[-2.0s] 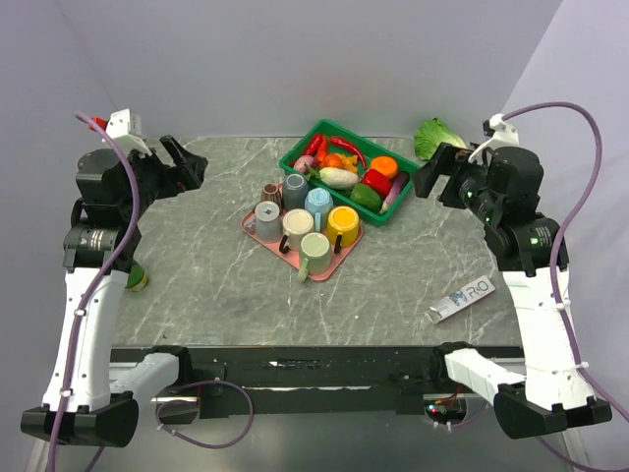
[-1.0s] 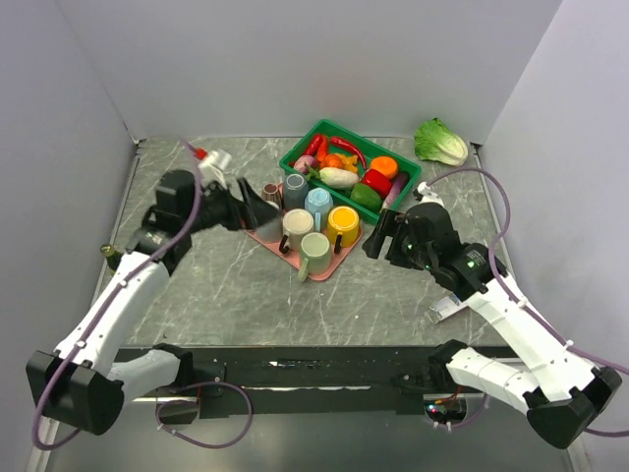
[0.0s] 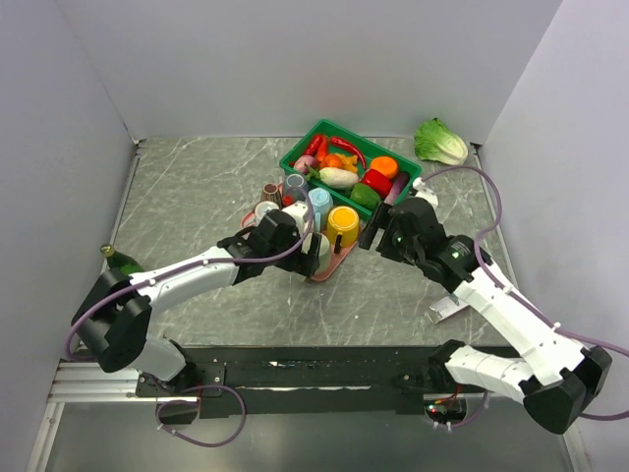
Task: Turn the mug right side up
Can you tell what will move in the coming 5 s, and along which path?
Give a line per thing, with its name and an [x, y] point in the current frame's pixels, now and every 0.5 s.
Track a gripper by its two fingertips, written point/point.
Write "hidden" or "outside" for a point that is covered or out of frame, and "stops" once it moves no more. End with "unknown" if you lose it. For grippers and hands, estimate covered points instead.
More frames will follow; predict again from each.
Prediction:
light green mug: [314, 255] [314, 255] [314, 255] [318, 254] [326, 245] [336, 192] [340, 150] [334, 149] [326, 155] [339, 186] [372, 223]
robot's left gripper: [288, 254]/[317, 265] [293, 257]/[317, 267] [300, 261]/[315, 267] [309, 267]/[311, 267] [310, 267]/[312, 268] [321, 205]/[323, 206] [333, 177]/[334, 177] [327, 177]/[327, 178] [319, 185]/[320, 185] [302, 207]/[323, 208] [259, 228]/[291, 228]
robot's right gripper: [359, 237]/[389, 247] [357, 236]/[387, 246] [360, 235]/[391, 245] [362, 235]/[393, 247] [355, 240]/[386, 250] [343, 226]/[368, 231] [330, 199]/[336, 192] [331, 186]/[332, 183] [320, 190]/[321, 190] [357, 209]/[361, 210] [396, 236]/[401, 236]

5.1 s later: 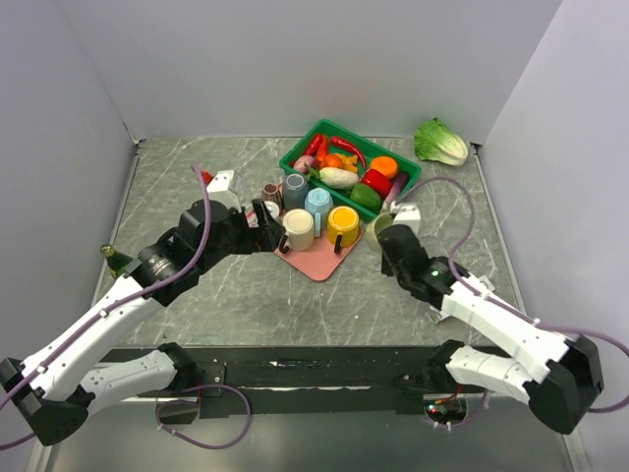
light green mug: [381, 234] [379, 245] hidden hidden [380, 252] stops
cream mug with black handle: [298, 230] [298, 230] [298, 230] [298, 230] [298, 230] [298, 230] [298, 231] [299, 231] [300, 232] [311, 211] [324, 171]
robot's left gripper: [250, 229]/[283, 228] [237, 247]/[269, 246] [235, 254]/[267, 252] [243, 259]/[275, 257] [266, 251]/[297, 260] [272, 246]/[302, 257] [282, 235]/[301, 242] [288, 243]/[292, 245] [289, 245]/[292, 246] [298, 227]/[301, 227] [315, 196]/[317, 197]
robot's right gripper: [388, 255]/[392, 255] [381, 268]/[385, 268] [377, 267]/[381, 268] [369, 265]/[397, 269] [371, 253]/[405, 257] [381, 252]/[414, 259] [379, 259]/[411, 266] [373, 263]/[404, 269] [370, 261]/[403, 267] [354, 247]/[381, 250] [340, 225]/[352, 220]

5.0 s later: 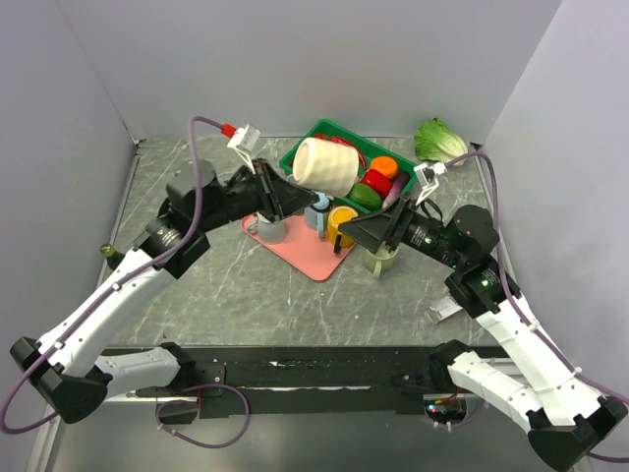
cream mug with black handle: [325, 167] [333, 166] [339, 164] [338, 160] [340, 161] [364, 164] [406, 202] [426, 240] [418, 246] [417, 245] [418, 241]
robot's left gripper: [316, 194]/[317, 195] [325, 191]/[325, 193] [330, 194]/[331, 195] [332, 193]/[333, 194] [333, 193]/[341, 215] [311, 185]/[336, 196] [296, 192]/[327, 198] [293, 202]/[326, 207] stops
robot's right gripper: [339, 224]/[351, 218] [336, 217]/[337, 198] [332, 201]/[332, 193] [333, 197]/[333, 195] [339, 196]/[340, 195] [364, 194]/[367, 193] [423, 219]/[429, 220] [424, 259]/[429, 261] [416, 260]/[421, 261] [415, 260]/[420, 261] [408, 253]/[424, 258]

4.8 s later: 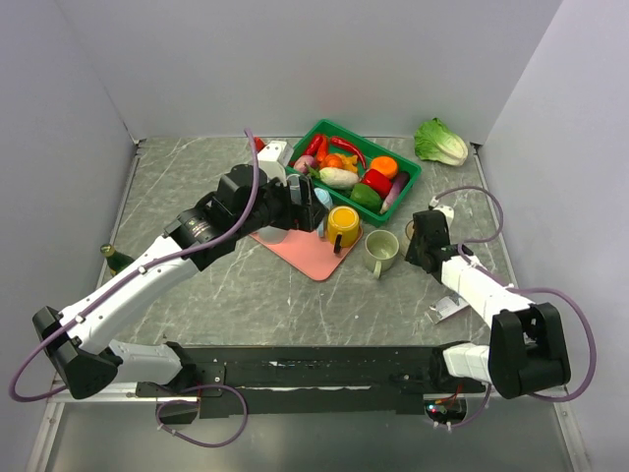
yellow mug with black handle: [343, 227] [343, 227] [343, 227] [343, 227] hidden [343, 227] [343, 227] [345, 217] [351, 187] [360, 168] [369, 168]
robot's left gripper: [294, 204]/[327, 210] [292, 204]/[325, 209] [303, 224]/[334, 231] [331, 245]/[359, 249] [329, 242]/[351, 246] [328, 239]/[341, 241] [336, 239]/[338, 239] [334, 239]/[336, 239] [337, 199]/[339, 199] [348, 189]/[349, 190] [355, 197]/[356, 198]
robot's right gripper: [412, 254]/[419, 256] [407, 247]/[436, 258] [413, 227]/[446, 240] [412, 231]/[444, 246] [412, 233]/[443, 247] [412, 235]/[442, 250] [408, 239]/[437, 254] [400, 238]/[429, 252] [379, 221]/[400, 229] [352, 221]/[359, 212] [355, 210]/[357, 199]

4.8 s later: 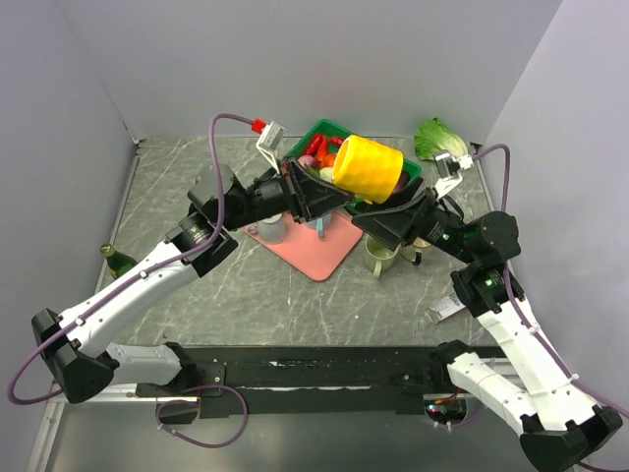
yellow mug with black handle: [368, 169] [371, 167] [372, 166] [373, 163] [389, 160] [451, 168] [473, 208] [465, 231] hidden hidden [449, 239]
robot's left gripper: [353, 194]/[354, 195] [357, 194]/[357, 195] [362, 195]/[363, 196] [362, 191]/[362, 191] [355, 197]/[370, 210] [309, 181]/[336, 184] [297, 187]/[327, 188] [287, 194]/[317, 195] [284, 203]/[314, 204] [282, 201]/[311, 201] [278, 201]/[307, 202]
robot's right gripper: [353, 216]/[356, 204] [360, 203]/[360, 199] [361, 201]/[363, 198] [363, 194]/[363, 194] [373, 192]/[375, 193] [443, 184]/[448, 186] [467, 239]/[472, 241] [459, 250]/[464, 253] [454, 255]/[459, 257] [448, 257]/[452, 259] [443, 251]/[452, 254]

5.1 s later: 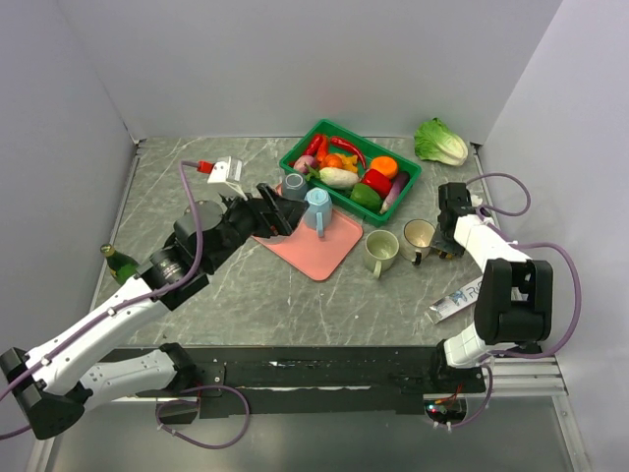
light blue mug: [318, 209] [318, 209] [318, 209] [318, 209] [318, 209] [319, 209] [320, 207] [324, 199] [350, 158] [372, 145] [376, 136]
robot's left gripper: [277, 201]/[306, 201] [270, 209]/[302, 208] [270, 217]/[304, 226] [310, 219]/[341, 216] [309, 224]/[329, 221] [312, 222]/[316, 221] [309, 221]/[313, 221] [314, 211]/[318, 211] [336, 157]/[340, 156] [361, 166]/[363, 165] [365, 160]/[366, 159]
robot's right gripper: [441, 251]/[454, 255] [438, 238]/[469, 254] [419, 218]/[450, 229] [414, 217]/[443, 228] [411, 221]/[439, 233] [410, 225]/[436, 238] [412, 227]/[439, 242] [394, 220]/[415, 231] [362, 201]/[374, 208] [357, 172]/[364, 177] [368, 163]/[370, 166]

